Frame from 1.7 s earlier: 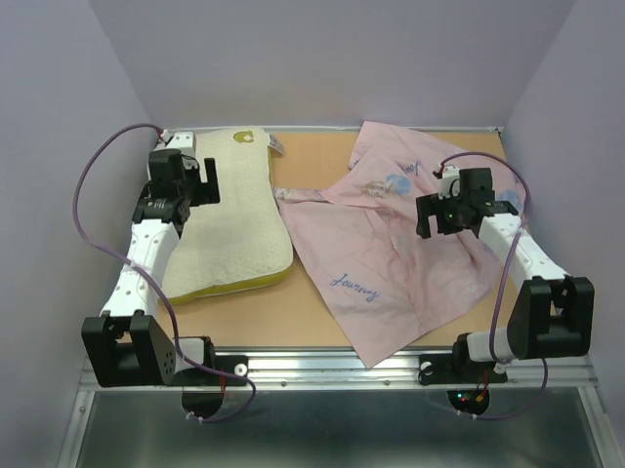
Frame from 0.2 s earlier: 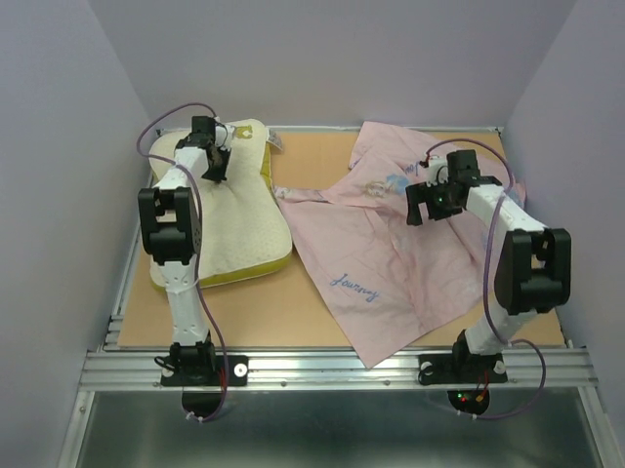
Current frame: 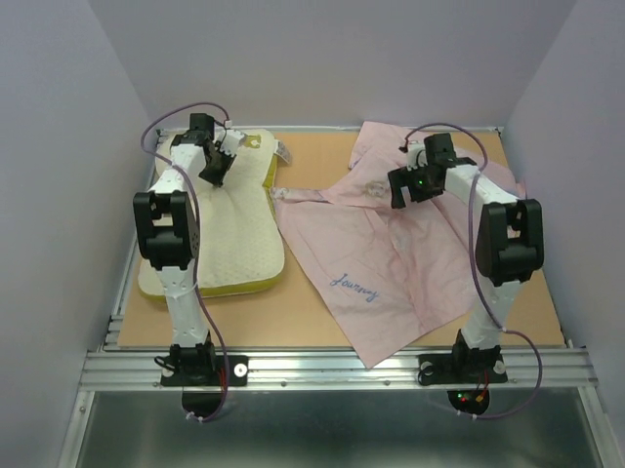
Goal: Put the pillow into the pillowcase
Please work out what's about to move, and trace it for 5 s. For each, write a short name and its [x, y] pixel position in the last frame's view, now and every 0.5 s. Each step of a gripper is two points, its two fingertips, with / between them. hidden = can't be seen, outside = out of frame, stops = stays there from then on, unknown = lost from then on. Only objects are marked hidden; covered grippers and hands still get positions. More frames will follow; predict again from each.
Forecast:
cream pillow with yellow edge: [215, 214] [208, 221] [209, 232] [215, 243] [215, 243] [215, 243] [231, 246] [277, 253] [299, 231] [298, 215] [297, 207]
pink pillowcase: [402, 236] [397, 222] [395, 215] [395, 214] [395, 214] [395, 214] [398, 212] [402, 210] [408, 207] [412, 206] [414, 206]
robot's left gripper: [221, 185]/[221, 185] [220, 194]/[220, 194] [226, 216]/[226, 216] [234, 224]/[234, 224] [234, 222]/[234, 222] [234, 222]/[234, 222] [245, 224]/[245, 224] [301, 250]/[301, 250] [320, 220]/[320, 220] [319, 198]/[319, 198] [319, 199]/[326, 207]
robot's right gripper: [393, 206]/[418, 197] [367, 182]/[387, 175] [362, 171]/[384, 165] [368, 178]/[385, 172] [365, 192]/[378, 188] [380, 192]/[383, 191] [379, 180]/[379, 180] [379, 176]/[379, 176] [387, 188]/[387, 188] [387, 194]/[387, 194] [376, 207]/[400, 198]

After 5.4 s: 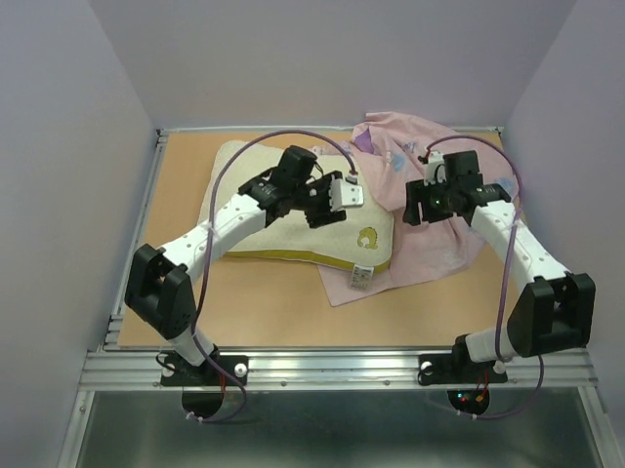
cream pillow with yellow edge: [296, 207] [296, 207] [297, 204] [299, 199] [309, 199] [319, 205] [320, 206] [320, 207] [320, 205] stops
pink pillowcase: [414, 206] [414, 206] [415, 204] [415, 200] [418, 195] [425, 194] stops
robot's left gripper: [336, 198]/[338, 220] [350, 240]/[342, 266] [348, 245]/[346, 255] [353, 233]/[353, 233] [375, 213]/[375, 213] [397, 220]/[397, 220] [392, 224]/[397, 227] [340, 209]/[353, 233] [362, 229]/[367, 255] [383, 218]/[392, 247] [386, 217]/[386, 217]
robot's right gripper: [403, 219]/[423, 215] [397, 242]/[414, 239] [393, 240]/[404, 239] [399, 234]/[399, 234] [399, 236]/[399, 236] [397, 228]/[397, 228] [396, 234]/[396, 234] [400, 242]/[400, 242] stops

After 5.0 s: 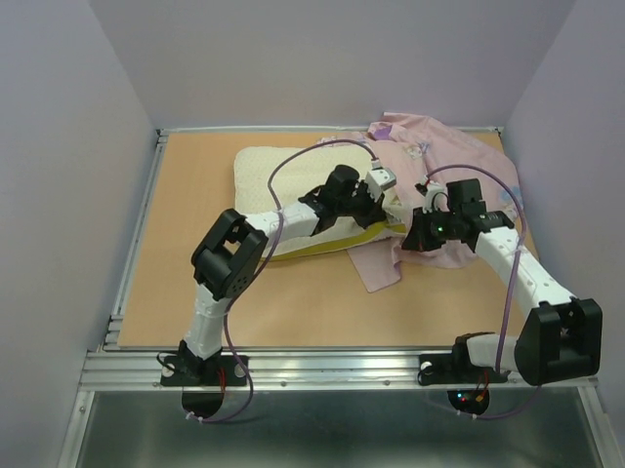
cream pillow with yellow edge: [318, 201] [340, 203] [336, 202] [332, 202] [337, 209] [342, 216] [349, 217] [350, 217] [337, 211] [323, 204] [320, 203]
pink pillowcase: [427, 195] [434, 196] [435, 200] [436, 204] [438, 206] [439, 207] [442, 207] [442, 207] [431, 194] [418, 179] [415, 175]
robot's left gripper: [386, 217]/[386, 217] [405, 221]/[405, 221] [369, 230]/[384, 245] [324, 195]/[341, 217] [328, 210]/[331, 213] [345, 221]/[345, 221] [337, 212]/[350, 220] [316, 205]/[333, 215] [299, 210]/[311, 216] [271, 206]/[284, 210] [280, 195]/[299, 203]
robot's right gripper: [402, 247]/[402, 247] [395, 229]/[395, 229] [397, 235]/[411, 234] [397, 228]/[405, 227] [373, 216]/[373, 216] [358, 213]/[358, 213] [381, 223]/[398, 210] [381, 299]/[388, 281] [403, 261]/[417, 244] [373, 233]/[384, 218] [376, 250]/[386, 233]

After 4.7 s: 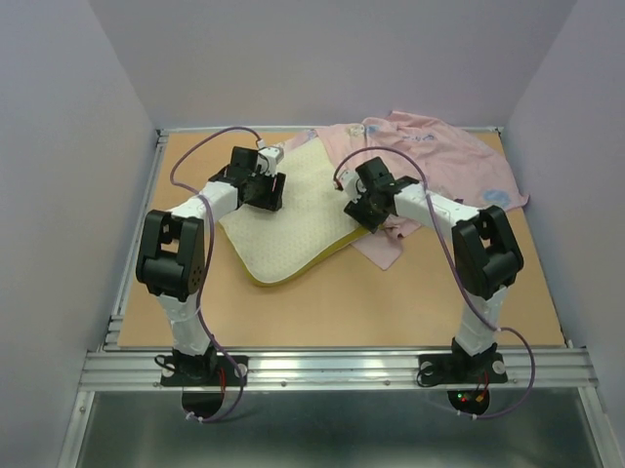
cream pillow with yellow edge: [320, 203] [320, 203] [320, 203] [323, 201] [327, 198] [344, 201] [347, 210] [347, 210] [347, 210] [346, 217] [342, 226]
pink pillowcase: [415, 176] [415, 175] [415, 175] [415, 175] [415, 176] [429, 189] [438, 199] [439, 200] [439, 198] [439, 206] [437, 216]
robot's left gripper: [265, 200]/[282, 206] [283, 193]/[302, 203] [289, 205]/[308, 216] [297, 237]/[310, 264] [312, 245]/[312, 245] [339, 232]/[339, 232] [331, 252]/[332, 253] [331, 252]/[331, 252] [331, 252]/[332, 252] [332, 251]/[332, 252] [316, 252]/[320, 268]
robot's right gripper: [368, 227]/[379, 211] [377, 268]/[386, 251] [381, 267]/[381, 266] [379, 267]/[379, 267] [368, 267]/[368, 267] [348, 272]/[348, 272] [358, 253]/[367, 240] [408, 249]/[421, 239] [398, 253]/[398, 253] [356, 244]/[356, 244] [364, 217]/[383, 207]

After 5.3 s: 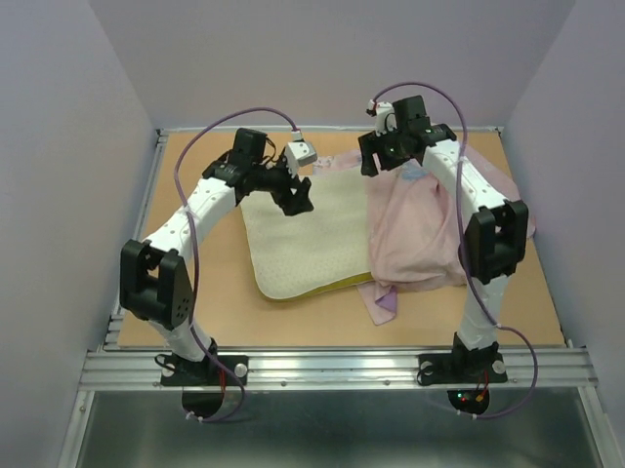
cream pillow with yellow edge: [337, 231] [334, 241] [329, 251] [329, 251] [336, 252] [356, 251] [353, 247] [342, 234] [340, 216] [337, 198] [336, 194]
pink pillowcase: [435, 221] [436, 225] [439, 241] [439, 242] [442, 242] [444, 227] [436, 211] [418, 199] [399, 184] [380, 170] [382, 168]
robot's left gripper: [304, 188]/[315, 209] [288, 176]/[302, 194] [297, 198]/[300, 206] [297, 199]/[300, 208] [303, 205]/[303, 205] [345, 207]/[345, 207] [299, 208]/[301, 212] [332, 235]/[339, 269] [343, 290]/[349, 315] [360, 246]/[362, 249] [362, 237]/[363, 239]
robot's right gripper: [362, 172]/[382, 163] [362, 201]/[376, 195] [356, 179]/[375, 170] [354, 191]/[372, 183] [354, 187]/[354, 187] [321, 181]/[321, 181] [288, 168]/[307, 168] [386, 164]/[414, 157] [427, 241]/[455, 231] [414, 180]/[439, 173] [421, 212]/[449, 201]

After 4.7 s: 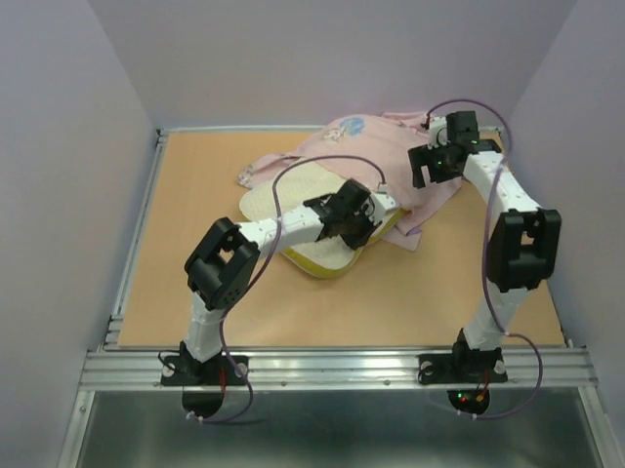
cream pillow with yellow edge: [337, 195] [336, 194] [336, 193] [341, 194] [346, 194] [341, 201] [337, 203] [337, 204] [338, 205] [342, 208] [344, 210]
pink pillowcase: [379, 169] [385, 168] [389, 168] [392, 170] [394, 172] [393, 178] [393, 182] [393, 182] [397, 184] [408, 188] [409, 194]
robot's left gripper: [364, 241]/[365, 243] [362, 238]/[364, 240] [362, 238]/[363, 240] [366, 225]/[368, 226] [381, 223]/[383, 223] [363, 246]/[365, 247] [362, 246]/[363, 246] [341, 224]/[355, 235] [334, 240]/[334, 240] [339, 241]/[339, 241] [328, 239]/[335, 242]
robot's right gripper: [415, 185]/[441, 177] [411, 241]/[435, 233] [408, 242]/[428, 237] [387, 247]/[387, 247] [378, 264]/[378, 264] [392, 233]/[408, 223] [387, 212]/[414, 201] [392, 210]/[397, 208] [373, 213]/[373, 213] [351, 240]/[351, 240] [358, 218]/[374, 206]

